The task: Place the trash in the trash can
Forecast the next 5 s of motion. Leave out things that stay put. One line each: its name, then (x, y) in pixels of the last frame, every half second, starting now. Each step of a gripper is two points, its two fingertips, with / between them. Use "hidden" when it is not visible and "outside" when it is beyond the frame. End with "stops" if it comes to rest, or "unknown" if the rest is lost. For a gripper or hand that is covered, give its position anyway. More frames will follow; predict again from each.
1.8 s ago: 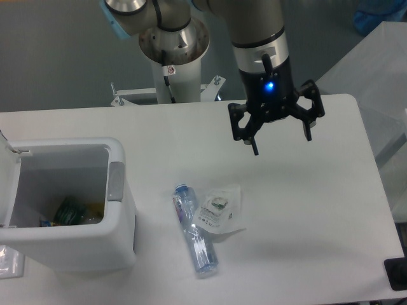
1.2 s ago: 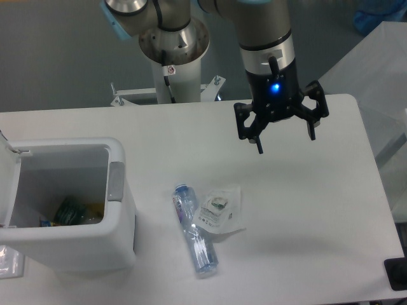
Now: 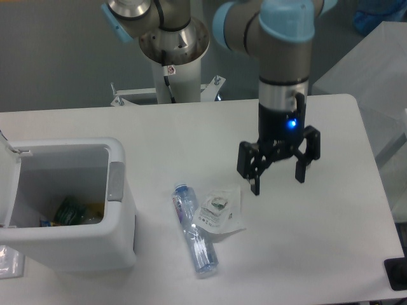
gripper: (296, 182)/(255, 193) (289, 227)/(251, 241) (262, 254)/(226, 267) (238, 262)/(203, 273) (229, 262)/(194, 273) (229, 260)/(194, 270) (224, 261)/(190, 271) (222, 261)/(188, 271) stops

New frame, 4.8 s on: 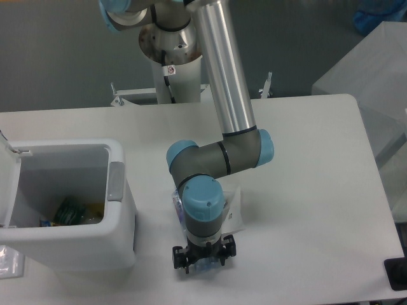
clear plastic bottle: (195, 230) (194, 230) (194, 231) (194, 231) (194, 231) (197, 235) (214, 244) (244, 242) (238, 227) (184, 213) (106, 210)
white plastic wrapper: (220, 211) (220, 211) (220, 211) (220, 211) (220, 211) (226, 211) (233, 211) hidden (231, 214) stops
gripper: (222, 263)/(188, 270) (220, 263)/(190, 270) (217, 264)/(192, 270) (216, 265)/(193, 270) (216, 265)/(193, 270) (220, 268)/(195, 273) (240, 291)/(211, 298) (294, 294)/outside (316, 256)/(276, 272) (223, 253)/(177, 263) (128, 251)/(79, 255)

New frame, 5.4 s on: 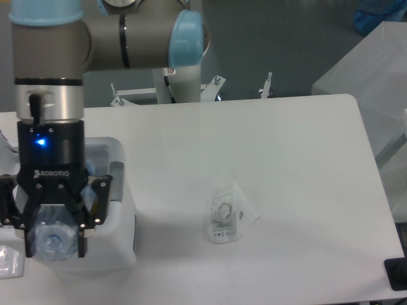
clear plastic bottle: (67, 210) (60, 208) (68, 203) (77, 200) (82, 197) (80, 193) (78, 190) stops
gripper: (77, 252)/(29, 253) (70, 246)/(24, 246) (81, 213)/(39, 212) (83, 202)/(43, 201) (91, 198)/(36, 196) (217, 188)/(166, 199) (291, 179)/(247, 184) (278, 199)/(242, 194) (259, 207)/(224, 201) (250, 209)/(217, 203) (247, 212)/(221, 207)

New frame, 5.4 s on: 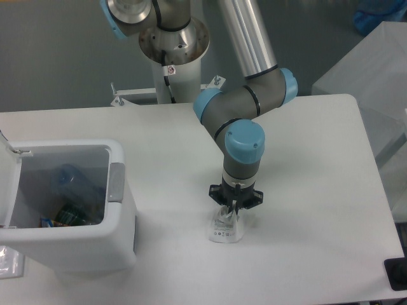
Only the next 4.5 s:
white plastic wrapper: (230, 220) (240, 229) (249, 239) (235, 228) (127, 210) (58, 207) (41, 206) (41, 205) (54, 201) (57, 200)
gripper: (238, 211)/(230, 210) (239, 212)/(232, 211) (249, 225)/(241, 225) (260, 206)/(249, 209) (139, 189)/(125, 189) (64, 190)/(50, 188) (58, 192)/(47, 189) (61, 192)/(50, 189) (81, 189)/(32, 176) (186, 172)/(128, 170)

